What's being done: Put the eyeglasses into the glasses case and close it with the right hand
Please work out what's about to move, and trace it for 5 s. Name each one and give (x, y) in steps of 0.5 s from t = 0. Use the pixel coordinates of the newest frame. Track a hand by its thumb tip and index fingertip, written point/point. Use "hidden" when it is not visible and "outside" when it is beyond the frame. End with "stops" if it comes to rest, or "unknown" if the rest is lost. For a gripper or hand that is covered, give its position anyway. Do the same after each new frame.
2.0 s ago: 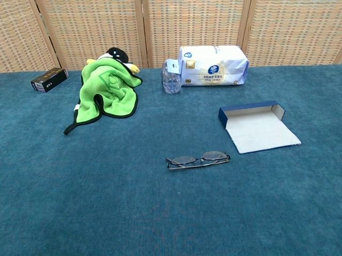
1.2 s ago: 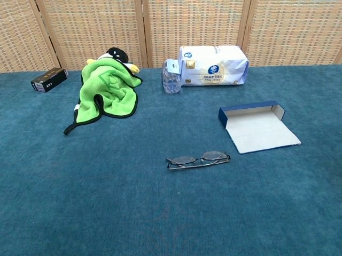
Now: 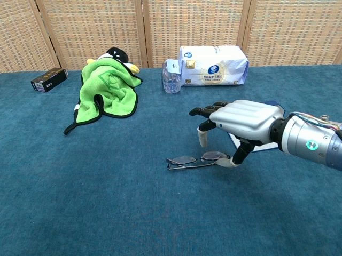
thin-framed eyeglasses: (198, 161) (198, 161) (198, 161) (200, 158) (213, 137) (244, 113) (270, 121) (263, 125) (257, 122) (254, 119) (254, 119)
right robot hand: (217, 162)/(204, 146) (208, 163)/(198, 150) (204, 165)/(199, 155) (202, 164)/(202, 156) (213, 143)/(215, 136) (244, 117)/(245, 111) (272, 121)/(274, 116) (267, 124)/(266, 119) (257, 121)/(258, 116) (256, 117)/(253, 107) (257, 113)/(246, 91)

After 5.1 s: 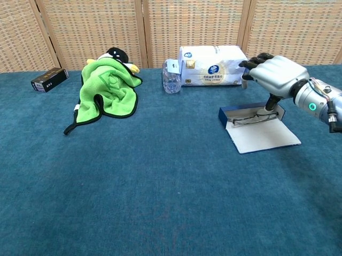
thin-framed eyeglasses: (254, 119) (254, 119) (254, 119) (254, 119) (254, 119) (253, 119) (252, 117) (251, 115) (252, 114) (256, 118) (266, 139)
blue glasses case: (258, 127) (258, 127) (258, 127) (258, 127) (258, 127) (257, 126) (256, 124) (255, 121) (253, 117) (258, 121) (268, 137)
right robot hand: (258, 113)/(244, 87) (267, 117)/(252, 92) (286, 142)/(265, 114) (280, 150)/(259, 124) (275, 148)/(255, 125) (272, 149)/(253, 126) (269, 147)/(253, 126) (266, 138)/(255, 122) (262, 126)/(256, 116) (266, 120)/(260, 114) (281, 128)/(274, 123)

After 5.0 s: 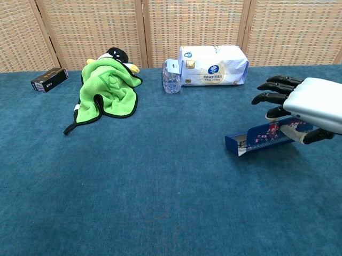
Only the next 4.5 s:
blue glasses case: (268, 137) (266, 144) (266, 145) (265, 145) (265, 146) stops
right robot hand: (281, 128)/(274, 123) (272, 131)/(267, 127) (268, 131)/(263, 127) (265, 130)/(260, 127) (268, 137)/(228, 101) (277, 142)/(234, 101) (279, 156)/(236, 125) (268, 152)/(235, 129) (270, 151)/(237, 123) (276, 147)/(232, 105)

